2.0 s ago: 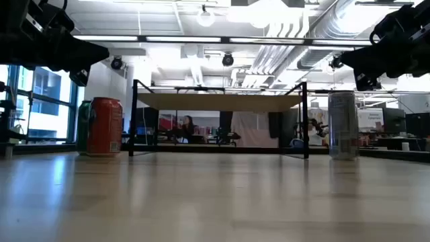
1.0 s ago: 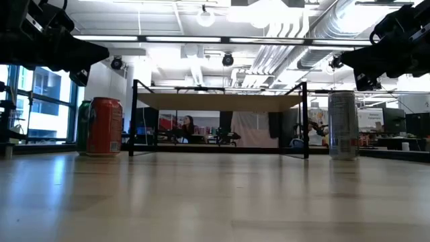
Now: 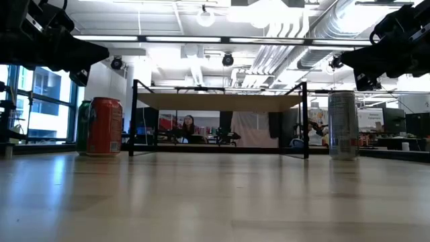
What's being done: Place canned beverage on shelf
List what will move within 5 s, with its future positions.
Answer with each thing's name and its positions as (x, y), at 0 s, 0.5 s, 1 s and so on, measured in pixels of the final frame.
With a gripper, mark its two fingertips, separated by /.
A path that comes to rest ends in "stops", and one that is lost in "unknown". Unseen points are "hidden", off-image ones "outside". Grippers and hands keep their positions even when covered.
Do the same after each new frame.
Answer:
slim silver can with colorful print: (343, 125) (343, 125) (343, 125) (343, 125) (343, 125) (343, 125) (343, 125) (343, 125) (346, 125) (353, 124) (347, 109)
robot's right gripper: (340, 60)/(340, 60) (340, 60)/(340, 60) (340, 60)/(340, 60) (338, 59)/(338, 59) (351, 16)/(351, 16) (337, 33)/(353, 47) (322, 68)/(351, 76) (326, 92)/(356, 96) (330, 100)/(359, 102) (341, 108)/(367, 108) (348, 93)/(368, 96)

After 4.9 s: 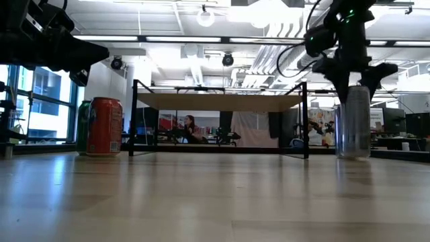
slim silver can with colorful print: (355, 122) (316, 57) (286, 24) (271, 39) (260, 51) (260, 50) (259, 49) (257, 46) (255, 44) (253, 41) (251, 39)
robot's left gripper: (108, 54)/(108, 54) (108, 54)/(108, 54) (108, 54)/(108, 54) (108, 54)/(108, 54) (113, 51)/(113, 50) outside (170, 17)/(176, 6) (215, 44)/(220, 29) (235, 54)/(239, 39) (249, 48)/(252, 31) (252, 45)/(253, 38)
robot's right gripper: (346, 102)/(366, 104) (335, 11)/(348, 27) (273, 8)/(279, 21) (263, 37)/(269, 48) (266, 34)/(272, 44) (265, 32)/(271, 43) (265, 31)/(271, 42) (265, 31)/(270, 42) (264, 26)/(268, 39) (263, 21)/(264, 35) (262, 20)/(263, 35)

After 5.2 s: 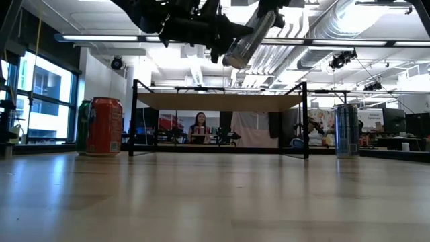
slim silver can with colorful print: (250, 38) (249, 37) (249, 36) (249, 34) (245, 28) (242, 22) (240, 19) (240, 21) (223, 38) (224, 29) (224, 19)
robot's left gripper: (247, 46)/(248, 39) (234, 38)/(235, 33) (235, 39)/(235, 38) (224, 38)/(227, 30) (226, 35)/(232, 21) (239, 28)/(242, 11) (240, 25)/(242, 16) (239, 27)/(241, 20) (222, 42)/(225, 37) (217, 41)/(219, 33) (224, 28)/(228, 19)
robot's right gripper: (261, 19)/(262, 34) (255, 14)/(258, 27) (257, 17)/(261, 29) (256, 16)/(259, 28) (255, 10)/(257, 24) outside/(250, 14) outside/(251, 16) outside/(252, 18) outside/(263, 18) (285, 2)/(289, 22) outside/(262, 25)

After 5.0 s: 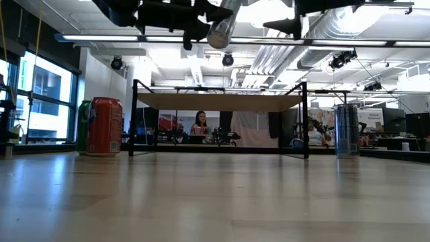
slim silver can with colorful print: (224, 19) (228, 22) (237, 27) (255, 33) (269, 41) (268, 55) (267, 68) (267, 75) stops
robot's left gripper: (224, 28)/(228, 19) (228, 30)/(234, 23) (226, 31)/(233, 25) (224, 32)/(235, 24) (197, 23)/(207, 13) outside outside stops
robot's right gripper: outside/(262, 25) (232, 6)/(241, 30) (219, 6)/(229, 29) (221, 15)/(228, 28) (261, 31)/(267, 40) (259, 53)/(263, 60) (256, 65)/(260, 71) (255, 65)/(259, 71) (257, 70)/(263, 76) (257, 71)/(263, 76) (263, 70)/(270, 77)

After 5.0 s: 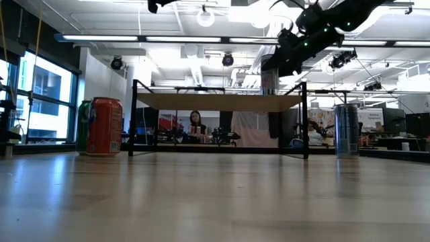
robot's right gripper: (263, 70)/(270, 77) (282, 72)/(288, 81) (294, 35)/(301, 56) (287, 18)/(296, 46) outside/(284, 36) outside outside outside stops

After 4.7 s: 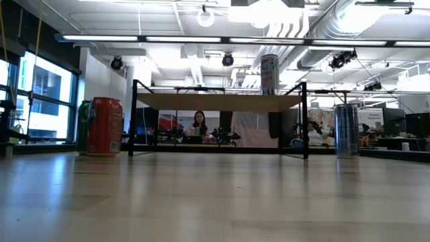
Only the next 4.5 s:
slim silver can: hidden hidden hidden hidden (232, 8) (229, 9) (226, 10) (223, 12) (221, 15) (210, 28)
robot's left gripper: outside outside outside outside outside (207, 2)/outside (223, 10)/outside (228, 22)/(227, 1) (227, 18)/(227, 8) (210, 37)/(210, 31)

